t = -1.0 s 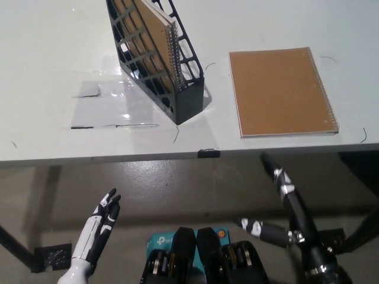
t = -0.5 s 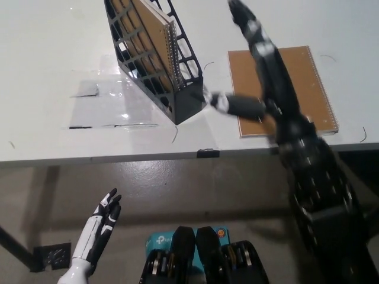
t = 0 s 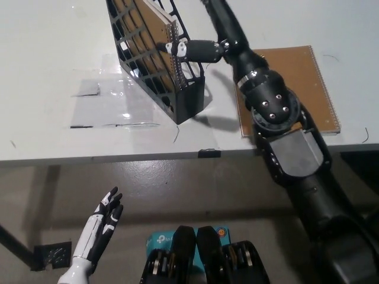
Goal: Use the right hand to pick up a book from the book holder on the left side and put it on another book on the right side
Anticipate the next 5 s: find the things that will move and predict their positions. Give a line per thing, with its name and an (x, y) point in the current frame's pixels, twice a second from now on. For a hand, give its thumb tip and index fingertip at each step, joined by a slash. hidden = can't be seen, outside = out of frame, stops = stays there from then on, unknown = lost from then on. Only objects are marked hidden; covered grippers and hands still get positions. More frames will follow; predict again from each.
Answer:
brown spiral notebook: (150, 42) (150, 42) (150, 42) (150, 42) (150, 42) (153, 40) (155, 39) (162, 30) (167, 11) (187, 0) (231, 0)
left hand: (121, 205)/(121, 194) (123, 205)/(121, 193) (124, 203)/(122, 191) (123, 202)/(122, 190) (125, 202)/(121, 189) (126, 201)/(123, 188) (128, 200)/(124, 188) (129, 201)/(126, 189) (129, 201)/(127, 189) (129, 198)/(128, 189) (130, 202)/(128, 191)
right hand: (156, 46)/(192, 0) (144, 44)/(173, 0) (139, 49)/(167, 0) (133, 58)/(160, 0) (138, 72)/(171, 18) (154, 55)/(182, 19) (161, 45)/(186, 17) (178, 20)/(202, 6) (197, 0)/(219, 0) outside outside

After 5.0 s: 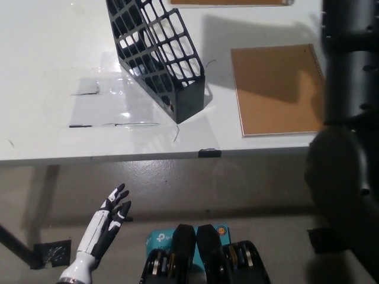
brown spiral notebook: (231, 0) (274, 20) (268, 59) (268, 82) (286, 62) (276, 71) (256, 86) (252, 89) stops
left hand: (130, 202)/(128, 191) (130, 210)/(127, 198) (129, 214)/(127, 202) (129, 212)/(126, 201) (129, 212)/(126, 201) (129, 212)/(126, 201) (130, 212)/(126, 201) (130, 209)/(126, 197) (125, 198)/(127, 191) (130, 178)/(132, 172) (130, 164)/(133, 156)
right hand: outside outside (309, 8)/(317, 10) (310, 28)/(314, 34) (332, 6)/(333, 13) (315, 12)/(329, 9) (305, 47)/(323, 22) (314, 10)/(338, 0) (304, 2)/(340, 0) (281, 99)/(315, 46) (259, 146)/(298, 80)

